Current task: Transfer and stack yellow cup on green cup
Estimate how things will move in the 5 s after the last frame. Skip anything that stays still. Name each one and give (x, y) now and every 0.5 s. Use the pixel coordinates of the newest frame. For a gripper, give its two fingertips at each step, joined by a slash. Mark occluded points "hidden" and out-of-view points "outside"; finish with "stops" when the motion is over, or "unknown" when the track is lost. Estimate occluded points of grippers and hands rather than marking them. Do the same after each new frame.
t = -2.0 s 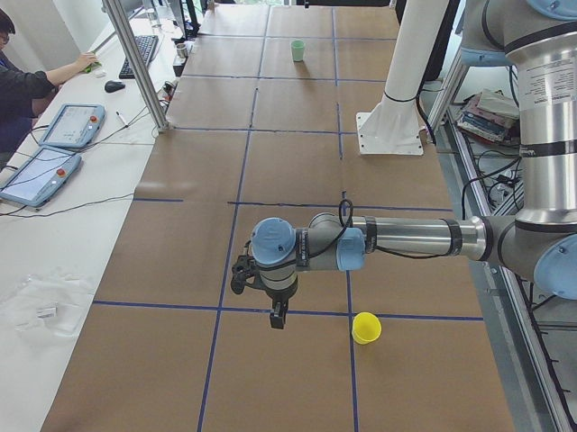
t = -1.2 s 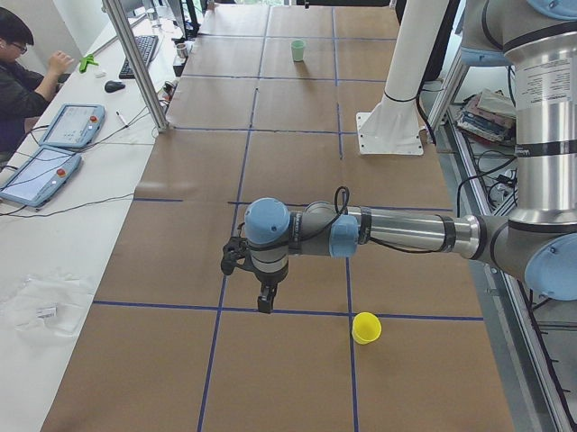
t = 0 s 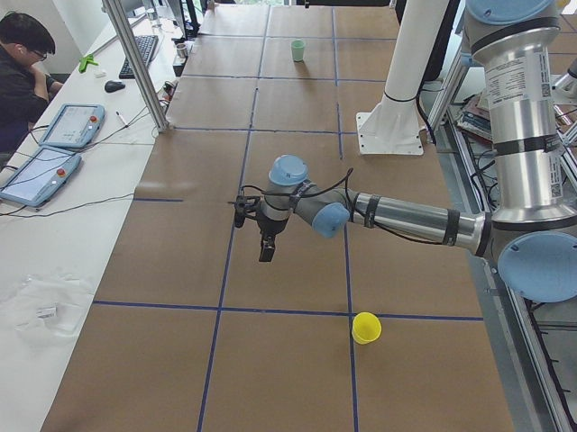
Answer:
yellow cup: (366, 328) (366, 328) (366, 328) (366, 328) (366, 328) (366, 328) (366, 328) (366, 328) (367, 331) (370, 336) (347, 343)
robot's left gripper: (263, 261)/(264, 236) (282, 268)/(271, 247) (299, 283)/(279, 266) (330, 288)/(302, 278) (364, 289)/(335, 284) (377, 308)/(348, 304) (379, 327)/(349, 322) (380, 340)/(350, 335) (380, 348)/(351, 343) (378, 352)/(353, 348) (366, 363)/(340, 357)

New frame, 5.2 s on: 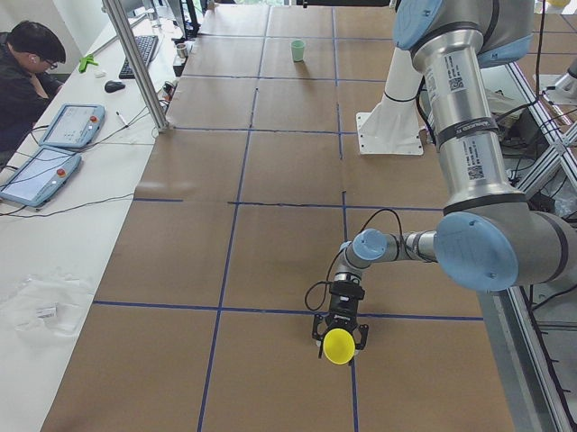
yellow cup: (339, 346) (281, 322) (223, 299) (189, 241) (168, 166) (181, 112) (206, 81) (221, 76) (230, 76) (239, 77) (241, 79)
robot's left gripper: (349, 365)/(322, 358) (295, 355)/(269, 346) (230, 329)/(210, 315) (178, 271)/(170, 252) (153, 185)/(154, 167) (171, 115)/(179, 103) (203, 91)/(208, 80) (214, 87)/(217, 77) (226, 85)/(228, 76) (232, 88)/(234, 79) (236, 91)/(238, 82)
robot's right gripper: (305, 12)/(303, 5) (305, 12)/(303, 5) (306, 12)/(304, 5) (306, 13)/(304, 6) (305, 13)/(303, 6) (303, 12)/(301, 5) (293, 10)/(291, 4) (276, 9)/(276, 3) (262, 16)/(264, 10) (249, 33)/(253, 26) (227, 51)/(233, 41)

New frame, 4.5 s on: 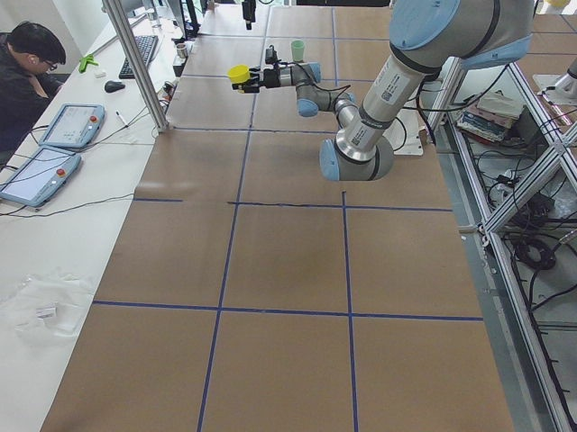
yellow cup: (239, 77) (241, 79) (243, 82) (243, 83) (243, 83) (243, 83) (243, 82) (243, 82) (239, 75) (225, 56) (225, 43)
robot's left gripper: (232, 88)/(234, 79) (236, 91)/(238, 82) (237, 93)/(239, 84) (237, 94)/(239, 85) (237, 94)/(239, 85) (237, 93)/(239, 85) (237, 93)/(239, 85) (238, 97)/(240, 88) (239, 99)/(241, 88) (239, 104)/(242, 92) (238, 106)/(241, 96)
robot's right gripper: (249, 33)/(253, 26) (227, 51)/(233, 41) (230, 67)/(234, 56) (240, 76)/(241, 65) (245, 81)/(245, 71) (248, 83)/(248, 76) (248, 81)/(248, 78) (246, 77)/(246, 76) (242, 72)/(242, 72) (227, 49)/(227, 48) (214, 25)/(214, 24)

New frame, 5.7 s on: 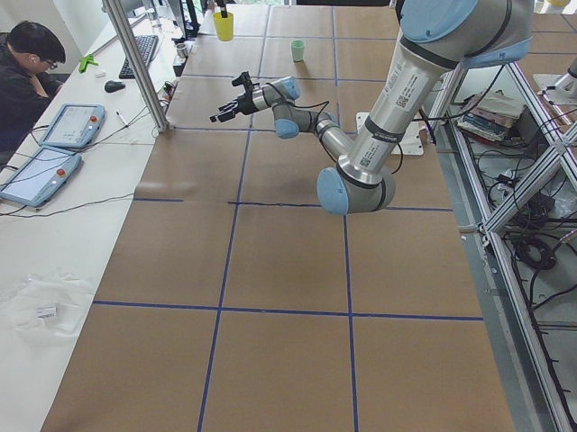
yellow cup: (224, 26) (245, 25) (266, 24) (287, 23) (292, 28) (295, 32) (296, 34) (297, 41) stops
robot's left gripper: (212, 120)/(220, 112) (206, 151)/(215, 141) (217, 174)/(227, 158) (226, 191)/(237, 172) (236, 192)/(247, 173) (236, 192)/(248, 172) (236, 191)/(248, 172) (236, 190)/(247, 170) (235, 189)/(247, 170) (227, 198)/(241, 179) (215, 238)/(232, 216)
robot's right gripper: (226, 21)/(226, 21) (246, 19)/(246, 19) (267, 19)/(267, 19) (286, 19)/(286, 18) (293, 24)/(293, 23) (295, 28)/(295, 28) (296, 30)/(296, 29) (296, 32)/(296, 30) (298, 33)/(296, 26) (298, 20)/(295, 12) (304, 7)/outside

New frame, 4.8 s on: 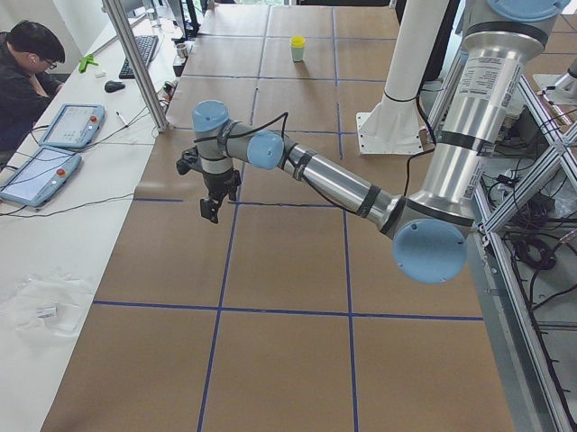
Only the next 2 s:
robot's left gripper: (216, 221)/(233, 200) (228, 279)/(243, 251) (278, 314)/(287, 281) (304, 311)/(310, 278) (303, 312)/(309, 279)

